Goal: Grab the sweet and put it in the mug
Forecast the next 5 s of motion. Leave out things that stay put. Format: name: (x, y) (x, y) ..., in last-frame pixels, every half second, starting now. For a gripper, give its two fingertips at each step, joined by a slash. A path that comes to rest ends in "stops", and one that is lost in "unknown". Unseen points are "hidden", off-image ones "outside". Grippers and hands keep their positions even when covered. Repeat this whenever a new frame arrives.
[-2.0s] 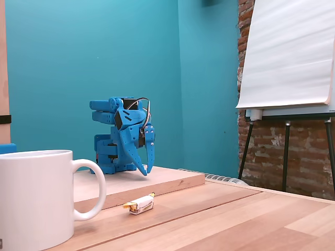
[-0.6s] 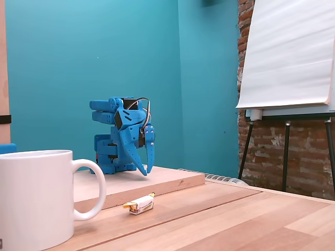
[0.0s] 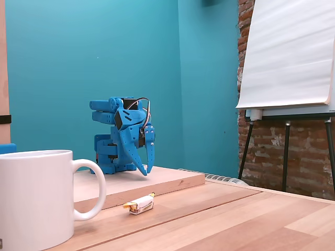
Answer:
blue robot gripper: (146, 175)/(149, 173) (147, 158)/(149, 156) (139, 149)/(141, 147) (129, 157)/(131, 157) (124, 165)/(137, 162) (127, 181)/(148, 177) (135, 184)/(155, 179) (152, 178)/(173, 174) (150, 175)/(171, 173) (141, 170)/(161, 168) (133, 175)/(152, 174)

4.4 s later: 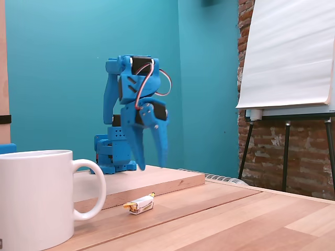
blue robot gripper: (142, 169)/(162, 167) (134, 174)/(153, 173) (126, 179)/(145, 179) (120, 183)/(139, 184) (125, 186)/(144, 187) (129, 189)/(149, 190) (133, 191)/(153, 193) (133, 194)/(153, 196) (133, 195)/(155, 196) (133, 196)/(155, 197) (132, 199)/(155, 201)

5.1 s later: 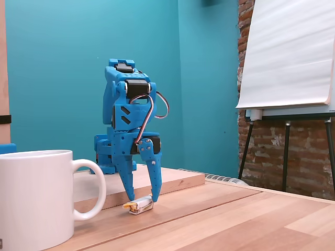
white and yellow wrapped sweet: (140, 204) (138, 204) (136, 204) (136, 195) (144, 151) (153, 106) (103, 75) (57, 82) (24, 112) (46, 115) (43, 115)
blue robot gripper: (132, 200)/(155, 202) (132, 200)/(150, 202) (132, 201)/(146, 202) (133, 192)/(144, 193) (142, 150)/(152, 149) (151, 108)/(161, 105) (99, 76)/(112, 74) (56, 83)/(68, 81) (30, 114)/(36, 110) (50, 116)/(58, 113) (47, 117)/(55, 113)

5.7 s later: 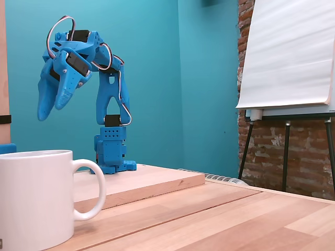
blue robot gripper: (41, 120)/(59, 108) (54, 110)/(64, 104) (127, 134)/(130, 132) (150, 161)/(152, 159) (153, 160)/(155, 159) (154, 160)/(156, 157) (155, 158)/(157, 156) stops

